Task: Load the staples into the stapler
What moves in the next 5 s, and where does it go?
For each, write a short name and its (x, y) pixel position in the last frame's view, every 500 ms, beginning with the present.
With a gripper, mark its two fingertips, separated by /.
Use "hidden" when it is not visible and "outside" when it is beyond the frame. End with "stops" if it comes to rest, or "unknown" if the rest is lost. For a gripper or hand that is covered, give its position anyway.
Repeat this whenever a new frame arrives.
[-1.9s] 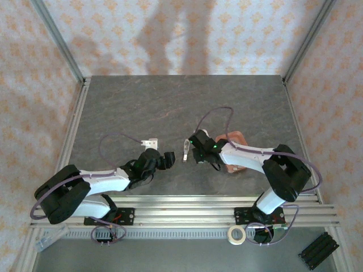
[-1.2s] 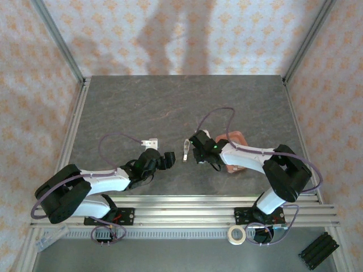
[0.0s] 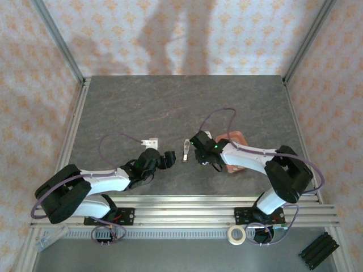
robot's left gripper: (158, 152)/(173, 152) (158, 153)/(173, 153) (160, 154)/(174, 153) (161, 155)/(175, 155) (162, 154)/(176, 154) (168, 144)/(183, 146) (186, 131)/(199, 138) (198, 137)/(208, 143) (200, 139)/(209, 146) (204, 146)/(211, 151) (202, 154)/(209, 160)
robot's right gripper: (202, 155)/(207, 154) (205, 147)/(211, 146) (203, 153)/(209, 153) (204, 157)/(207, 157) (204, 156)/(206, 157) (205, 148)/(210, 149) (220, 143)/(226, 145) stops

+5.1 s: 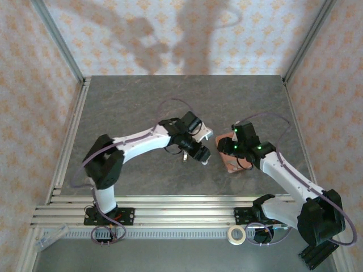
robot's left gripper: (200, 152)/(208, 157) (182, 143)/(191, 146) (179, 144)/(188, 147) (177, 141)/(187, 144) (169, 142)/(180, 144) (164, 147)/(175, 148) (163, 148)/(175, 148) (165, 145)/(176, 146) stops
robot's right gripper: (220, 145)/(226, 147) (208, 143)/(213, 144) (205, 155)/(207, 156) (205, 148)/(211, 149) (221, 141)/(229, 142) (228, 148)/(235, 149) (228, 149)/(236, 151) (224, 144)/(229, 146) stops

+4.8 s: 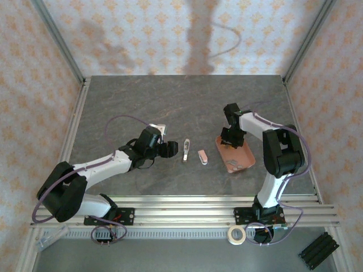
strip of staples: (227, 147) (227, 147) (227, 147) hidden hidden hidden hidden hidden (200, 176) (200, 176) hidden
robot's left gripper: (165, 145)/(177, 146) (165, 144)/(177, 146) (165, 144)/(176, 145) (163, 145)/(174, 146) (159, 148)/(171, 148) (155, 147)/(167, 147) (149, 150)/(161, 150) (148, 154)/(160, 153) stops
robot's right gripper: (225, 145)/(230, 146) (226, 146)/(229, 147) (227, 145)/(229, 146) (222, 139)/(224, 139) (207, 157)/(209, 157) (199, 167)/(201, 167) (198, 170)/(199, 170) (200, 175)/(202, 175) stops

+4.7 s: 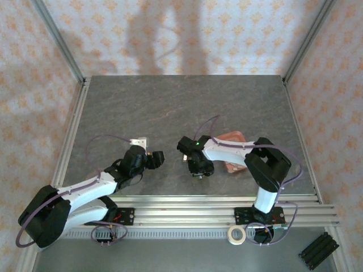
robot's left gripper: (150, 154)/(162, 153) (149, 153)/(162, 153) (150, 153)/(162, 153) (150, 151)/(162, 149) (148, 149)/(159, 146) stops
robot's right gripper: (198, 175)/(203, 174) (199, 175)/(202, 174) (200, 168)/(202, 168) (194, 158)/(196, 158) (186, 154)/(187, 154) stops

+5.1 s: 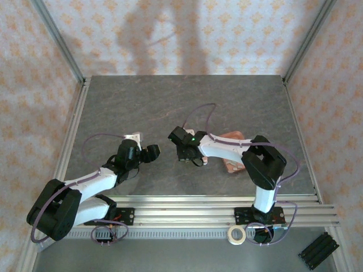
robot's left gripper: (146, 149)/(158, 147) (146, 149)/(157, 147) (147, 149)/(158, 148) (144, 148)/(156, 148) (143, 149)/(155, 149) (143, 150)/(155, 150) (143, 150)/(155, 149) (143, 150)/(155, 150) (144, 150)/(155, 150) (159, 141)/(169, 143) (176, 134)/(185, 136)
robot's right gripper: (186, 154)/(188, 154) (187, 155)/(188, 155) (187, 152)/(188, 152) (188, 152)/(189, 152) (188, 154)/(189, 154) (188, 155)/(189, 155) (187, 156)/(188, 155) (186, 157)/(190, 155) (186, 156)/(191, 154) (200, 145)/(205, 144) (203, 145)/(209, 145)

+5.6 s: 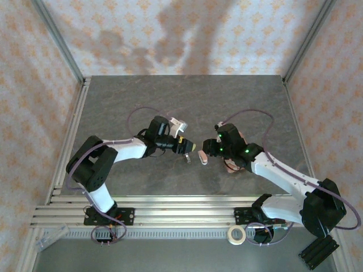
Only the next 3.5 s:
robot's left gripper: (188, 142)/(195, 146) (186, 152)/(193, 157) (162, 142)/(172, 143) (161, 143)/(171, 145) (145, 134)/(160, 135) (103, 134)/(125, 131) (107, 135)/(127, 133) (105, 127)/(125, 123)
robot's right gripper: (205, 145)/(210, 146) (205, 147)/(211, 147) (188, 151)/(191, 150) (188, 157)/(190, 157) (196, 128)/(216, 128) (248, 129)/(268, 134) (245, 127)/(264, 131) (244, 125)/(263, 129)

